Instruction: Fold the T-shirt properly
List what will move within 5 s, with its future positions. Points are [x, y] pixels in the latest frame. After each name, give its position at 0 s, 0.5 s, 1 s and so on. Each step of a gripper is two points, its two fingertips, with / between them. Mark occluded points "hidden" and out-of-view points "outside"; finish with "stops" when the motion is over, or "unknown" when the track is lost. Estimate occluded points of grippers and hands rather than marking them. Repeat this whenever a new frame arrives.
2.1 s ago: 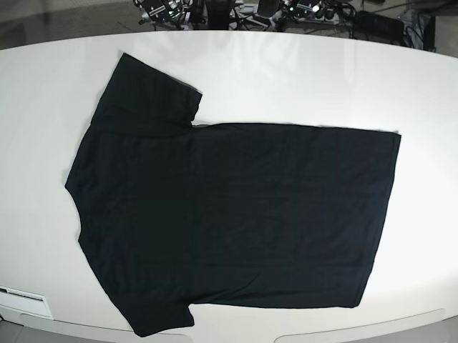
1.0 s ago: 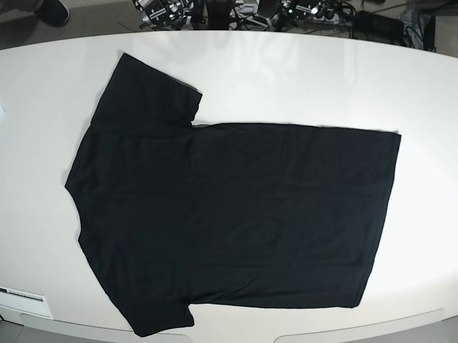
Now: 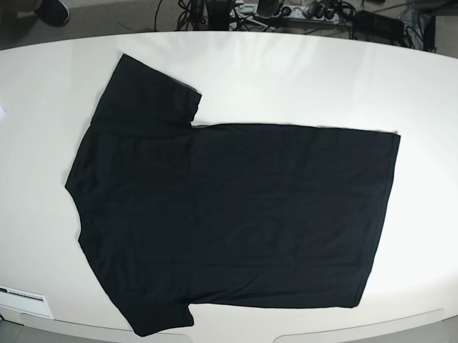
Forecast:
black T-shirt: [220, 206] [220, 206] [220, 206] [220, 206] [220, 206] [220, 206] [220, 206] [220, 206] [220, 206] [220, 205] [215, 192]
robot's left gripper: outside outside [354, 39]/[354, 38] [369, 81]/[368, 81] [398, 125]/[385, 99] [393, 120]/[391, 94] [391, 137]/[391, 112] [372, 127]/[372, 125] [372, 129]/[372, 128] [372, 129]/[372, 128] [370, 121]/[370, 120]
robot's right gripper: outside outside outside [173, 50]/[172, 51] [179, 58]/[178, 59] [179, 58]/[178, 59] [175, 61]/[174, 62] [170, 65]/[169, 66] [172, 60]/[152, 77] [150, 72]/[146, 75] [131, 73]/[130, 74]

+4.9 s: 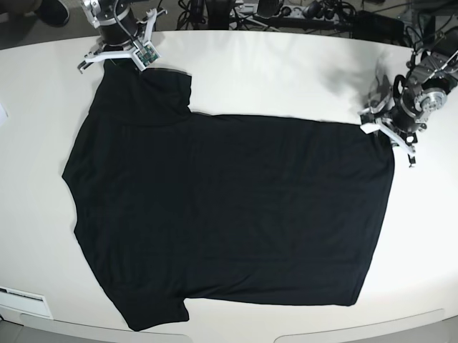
black T-shirt: [218, 199] [209, 166] [209, 145] [209, 140] [206, 145] [210, 169] [210, 172] [211, 172] [211, 172] [211, 172] [212, 165]
robot's left gripper: [374, 128]/[374, 127] [371, 87]/[371, 86] [375, 46]/[375, 45] [379, 68]/[379, 67] [364, 121]/[364, 121] [368, 147]/[368, 147] [384, 157]/[384, 156] [373, 152]/[372, 151] [385, 157]/[374, 148] [363, 152]/[362, 152] [332, 144]/[331, 143]
robot's right gripper: [139, 72]/[137, 73] [117, 36]/[116, 37] [117, 6]/[115, 7] [108, 21]/[107, 22] [103, 77]/[101, 78] [91, 118]/[89, 119] [94, 139]/[93, 140] [100, 150]/[98, 151] [103, 150]/[76, 164] [105, 143]/[104, 144] [108, 110]/[107, 111]

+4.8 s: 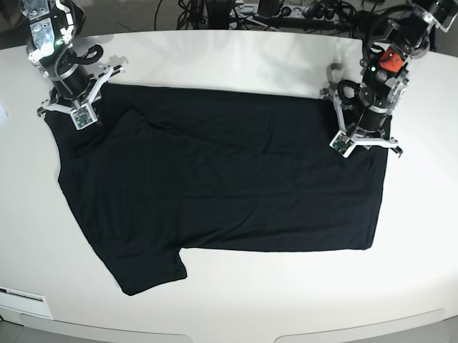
black T-shirt: [211, 172] [213, 154] [213, 138] [206, 125] [198, 116] stops
robot's left gripper: [339, 156]/[339, 156] [333, 124]/[333, 124] [340, 83]/[340, 83] [325, 66]/[324, 66] [355, 103]/[355, 103] [377, 127]/[376, 127] [420, 173]/[409, 171] [393, 167]/[382, 169] [361, 174]/[349, 174] [356, 169]/[355, 169] [358, 168]/[357, 168]
robot's right gripper: [103, 126]/[101, 127] [109, 90]/[108, 91] [103, 69]/[102, 69] [93, 66]/[92, 66] [81, 61]/[80, 61] [86, 63]/[80, 65] [82, 84]/[62, 89] [81, 85]/[61, 91] [75, 90]/[55, 94] [81, 162]/[59, 166] [105, 218]/[84, 219]

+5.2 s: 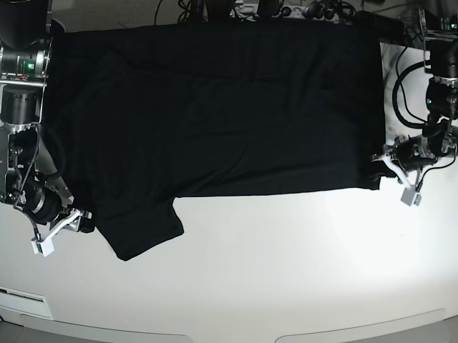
black T-shirt: [198, 115] [200, 115] [213, 122] [215, 117] [210, 106] [206, 94] [204, 90] stops
robot's left gripper: [358, 168]/[357, 167] [358, 168]/[357, 168] [366, 180]/[365, 180] [350, 178]/[349, 178] [343, 166]/[342, 165] [363, 134]/[363, 134] [360, 119]/[360, 118] [364, 108]/[363, 107] [373, 116]/[370, 112] [369, 103]/[362, 91] [371, 112]/[360, 95]
robot's right gripper: [94, 233]/[76, 229] [118, 231]/[103, 226] [128, 230]/[126, 229] [105, 212]/[103, 212] [98, 149]/[96, 151] [90, 150]/[89, 152] [94, 144]/[93, 145] [89, 132]/[88, 133] [86, 129]/[83, 134] [100, 138]/[99, 141] [130, 122]/[130, 123]

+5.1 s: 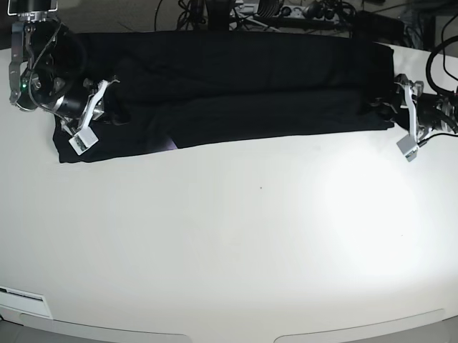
black T-shirt: [206, 89] [176, 112] [180, 114] [184, 116] [186, 116] [186, 116] [185, 117] [202, 115] [220, 114] [217, 117] [206, 119]
robot's left gripper: [371, 112]/[360, 95] [392, 145]/[376, 131] [393, 166]/[375, 156] [425, 144]/[413, 146] [381, 122]/[372, 124] [336, 128]/[326, 128] [330, 135]/[329, 135] [363, 133]/[361, 132] [388, 144]/[386, 144] [385, 145]/[383, 144] [373, 151]/[372, 149]
robot's right gripper: [127, 119]/[127, 120] [88, 134]/[87, 134] [93, 144]/[83, 144] [104, 154]/[84, 154] [106, 155]/[86, 157] [107, 155]/[88, 157] [110, 176]/[89, 181] [106, 155]/[105, 156] [105, 153]/[104, 154] [112, 131]/[111, 131] [109, 134]/[108, 135]

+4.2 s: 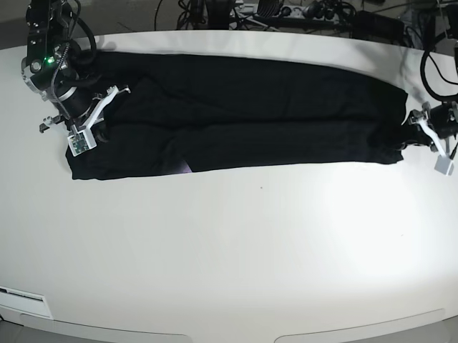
black T-shirt: [224, 115] [213, 118] [201, 120] [190, 123] [182, 124] [178, 124] [176, 124] [176, 126] [175, 127] [180, 138] [208, 142]
robot's left gripper: [386, 146]/[384, 145] [381, 143]/[380, 143] [344, 149]/[342, 147] [294, 140]/[293, 138] [247, 139]/[246, 137] [243, 147]/[242, 146] [228, 144]/[218, 132] [235, 155]/[234, 154] [243, 141]/[243, 141] [254, 146]/[254, 146] [282, 147]/[281, 147]
robot's right gripper: [110, 143]/[109, 144] [109, 134]/[108, 135] [108, 135]/[107, 135] [107, 135]/[107, 135] [108, 134]/[107, 134] [108, 134]/[107, 134] [108, 133]/[107, 134] [108, 133]/[107, 134] [110, 135]/[110, 135] [88, 170]/[70, 170] [71, 158]/[61, 151]

